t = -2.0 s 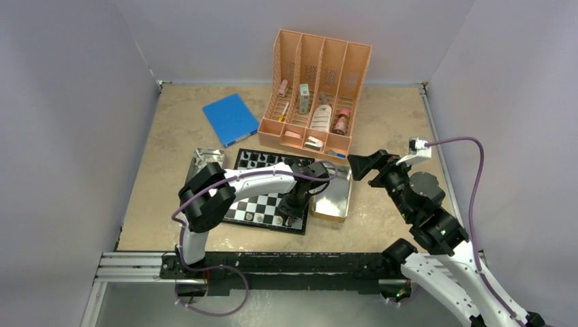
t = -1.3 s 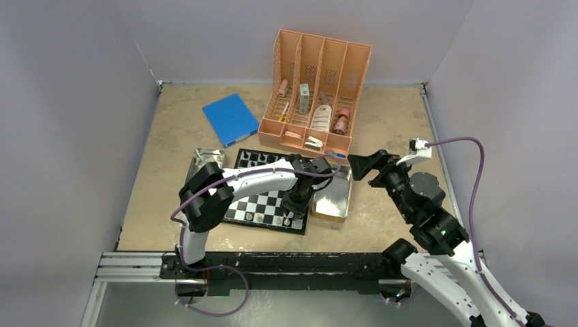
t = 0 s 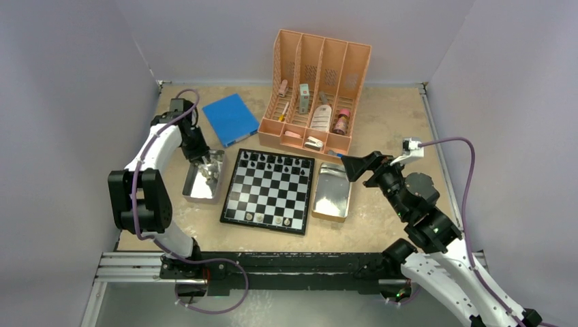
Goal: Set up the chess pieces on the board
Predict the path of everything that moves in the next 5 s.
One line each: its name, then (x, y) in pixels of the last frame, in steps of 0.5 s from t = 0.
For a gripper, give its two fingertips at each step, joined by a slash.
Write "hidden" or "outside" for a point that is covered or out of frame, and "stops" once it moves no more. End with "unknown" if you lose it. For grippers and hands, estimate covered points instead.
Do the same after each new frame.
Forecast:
white chess pawn: (206, 175) (206, 175) (206, 175) (206, 175) (206, 175) (205, 166) (226, 179) (238, 191) (234, 199) stops
robot's left gripper: (206, 161)/(210, 159) (202, 168)/(204, 166) (202, 171)/(205, 170) (203, 173)/(205, 173) (203, 172)/(205, 171) (209, 164)/(210, 164) (233, 172)/(235, 172) (239, 193)/(241, 193) (237, 201)/(238, 201) stops

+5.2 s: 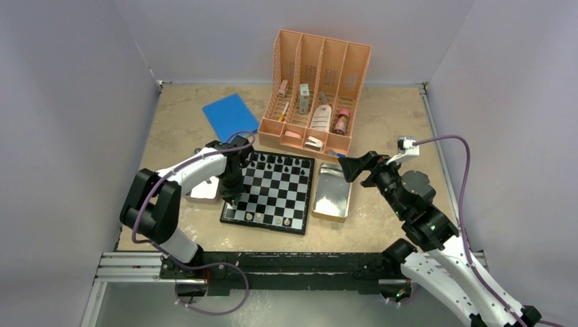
white chess pawn: hidden hidden hidden hidden hidden (207, 170) (207, 170) (207, 170) (207, 170) (225, 173) (252, 177)
robot's left gripper: (234, 204)/(236, 203) (233, 204)/(236, 204) (232, 205)/(235, 204) (232, 204)/(236, 203) (231, 174)/(235, 173) (207, 162)/(211, 160) (213, 169)/(217, 167) (215, 175)/(218, 174) (212, 172)/(214, 172) (228, 162)/(230, 162) (255, 175)/(257, 175)

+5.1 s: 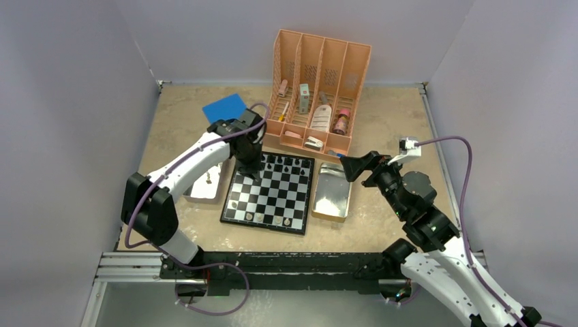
white chess pawn: (256, 178) (256, 195) (249, 200) (243, 203) stops
robot's left gripper: (257, 178)/(259, 178) (261, 194)/(262, 194) (250, 200)/(252, 200) (244, 202)/(246, 202) stops

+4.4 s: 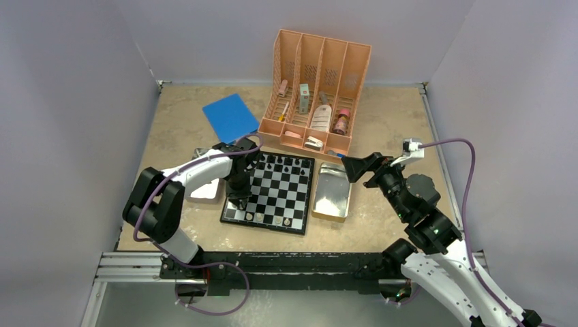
robot's left gripper: (241, 206)/(244, 206) (241, 205)/(245, 205) (241, 205)/(245, 205) (241, 205)/(245, 205) (241, 203)/(246, 203) (238, 182)/(244, 182) (214, 160)/(219, 159) (211, 157)/(214, 156) (213, 159)/(215, 158) stops

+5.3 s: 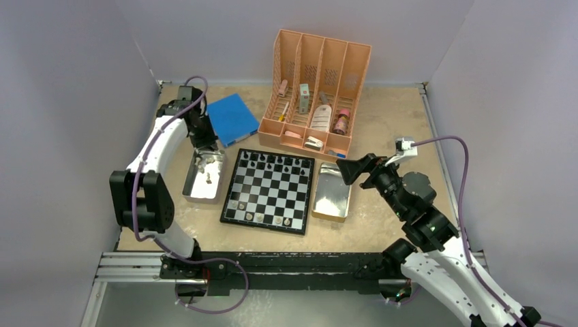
white chess pawn: (210, 152) (233, 169) (253, 185) (251, 196) (250, 204) stops
robot's left gripper: (216, 149)/(218, 148) (244, 165)/(246, 165) (257, 187)/(259, 187) (253, 197)/(254, 197) (251, 203)/(253, 203) (251, 204)/(252, 204) (250, 204)/(253, 204) (251, 204)/(254, 205) (250, 192)/(256, 192) (227, 160)/(232, 159) (201, 152)/(206, 150)

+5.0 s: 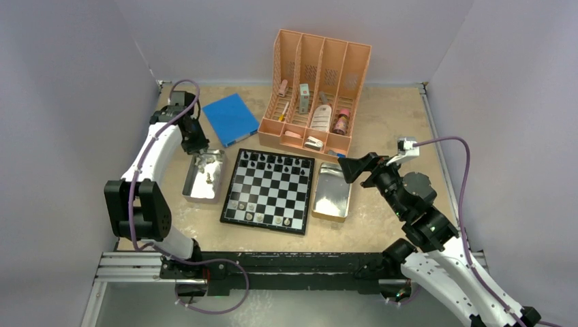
white chess piece: (202, 166) (202, 166) (202, 166) (202, 166) (203, 163) (212, 168) (220, 181) (226, 198) (231, 208) (232, 212) (232, 213)
robot's left gripper: (202, 152)/(206, 150) (199, 160)/(203, 158) (198, 164)/(202, 162) (200, 167)/(202, 166) (202, 165)/(204, 164) (215, 166)/(217, 165) (223, 176)/(225, 176) (229, 198)/(232, 197) (232, 209)/(234, 208) stops

